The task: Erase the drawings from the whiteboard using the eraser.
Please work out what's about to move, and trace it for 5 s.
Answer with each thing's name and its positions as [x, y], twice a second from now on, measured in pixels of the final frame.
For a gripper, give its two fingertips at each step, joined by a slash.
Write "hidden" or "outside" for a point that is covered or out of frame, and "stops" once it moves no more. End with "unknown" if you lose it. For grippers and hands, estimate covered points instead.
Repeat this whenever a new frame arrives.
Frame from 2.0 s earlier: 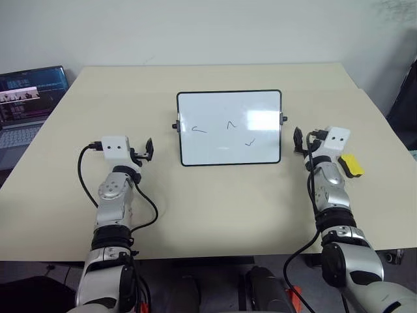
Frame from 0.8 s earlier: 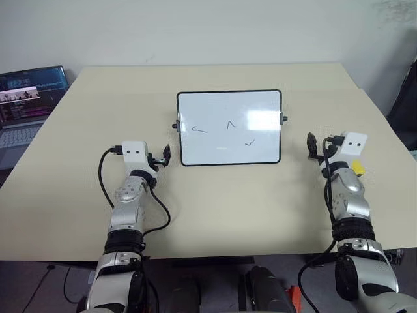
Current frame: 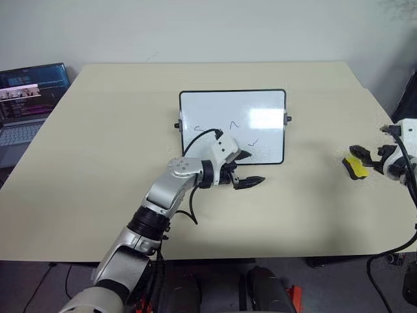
yellow and black eraser: [356, 168] [356, 168] [356, 168] [356, 168] [356, 168] [344, 158] [284, 124] [219, 116] [197, 117] hidden hidden
left gripper: [265, 179]/[252, 155] [283, 190]/[273, 162] [284, 192]/[275, 163] [283, 190]/[273, 162] [281, 188]/[270, 160] [238, 163]/[225, 139] [200, 155]/[182, 138] [190, 159]/[171, 144] [193, 166]/[174, 149] stops
right gripper: [350, 147]/[362, 149] [345, 161]/[354, 156] [344, 163]/[354, 160] [347, 166]/[354, 162] [349, 167]/[355, 163] [338, 157]/[344, 153] [278, 124]/[286, 118] [213, 117]/[221, 111] [192, 118]/[200, 112] [184, 140]/[191, 133] [197, 128]/[205, 121]

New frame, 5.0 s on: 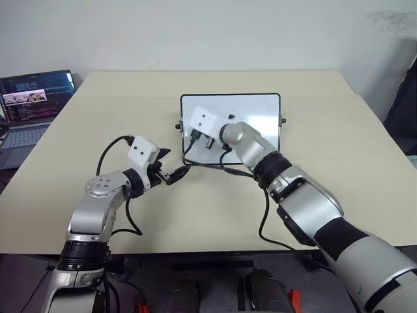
yellow and black eraser: hidden hidden hidden hidden [271, 65] [291, 106] [291, 119] [292, 124] [293, 124] [273, 119] [237, 115]
left gripper: [191, 166]/[171, 150] [191, 165]/[171, 150] [191, 165]/[171, 149] [190, 160]/[171, 145] [167, 131]/[142, 123] [184, 145]/[162, 130] [188, 151]/[169, 132] [190, 154]/[172, 134] [190, 157]/[172, 137] [192, 159]/[174, 138] [195, 158]/[177, 138]
right gripper: [197, 128]/[205, 121] [198, 124]/[206, 117] [198, 126]/[206, 119] [201, 124]/[209, 117] [265, 68]/[278, 61] [287, 111]/[298, 99] [286, 124]/[296, 110] [286, 130]/[297, 117] [287, 129]/[298, 117] [268, 124]/[278, 112] [233, 121]/[242, 110]

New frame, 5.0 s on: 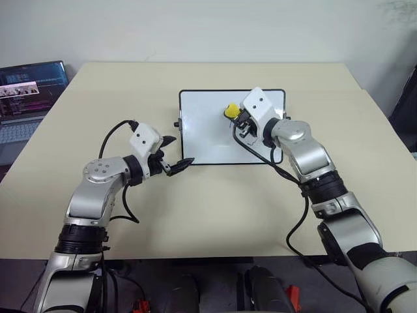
yellow and black eraser: [237, 115] [236, 109] [228, 124] [237, 109] [229, 124] [259, 91] [278, 107] [297, 122] [304, 132] [302, 140] [299, 149]
left gripper: [195, 158]/[177, 138] [190, 165]/[171, 147] [191, 167]/[171, 149] [191, 168]/[172, 149] [191, 167]/[172, 149] [192, 164]/[173, 145] [191, 162]/[173, 142] stops
right gripper: [233, 121]/[242, 110] [232, 114]/[241, 104] [224, 128]/[232, 118] [231, 113]/[241, 103] [224, 128]/[233, 117] [254, 96]/[264, 84] [273, 112]/[283, 100] [292, 127]/[303, 115] [298, 136]/[309, 125] [296, 145]/[306, 133] [293, 153]/[303, 142]

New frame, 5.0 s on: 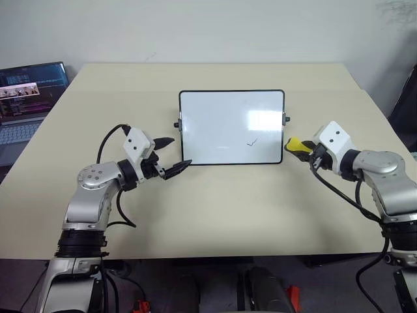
yellow and black eraser: [299, 149] [252, 120] [253, 126] [253, 139] [252, 139] [256, 128] [292, 122] [337, 159] [342, 174] [345, 177] [345, 177]
left gripper: [192, 160]/[175, 140] [194, 162]/[177, 141] [194, 162]/[177, 142] [194, 162]/[177, 142] [194, 162]/[177, 141] [195, 161]/[177, 140] [209, 166]/[195, 143] [238, 179]/[230, 152] [245, 189]/[239, 163] [246, 193]/[241, 166] [246, 192]/[240, 166]
right gripper: [293, 153]/[303, 142] [247, 125]/[257, 112] [250, 131]/[259, 120] [251, 144]/[257, 133] [250, 144]/[257, 133] [253, 133]/[261, 121] [288, 126]/[297, 116] [331, 160]/[339, 155] [336, 173]/[343, 169] [340, 176]/[347, 172] [331, 174]/[335, 168]

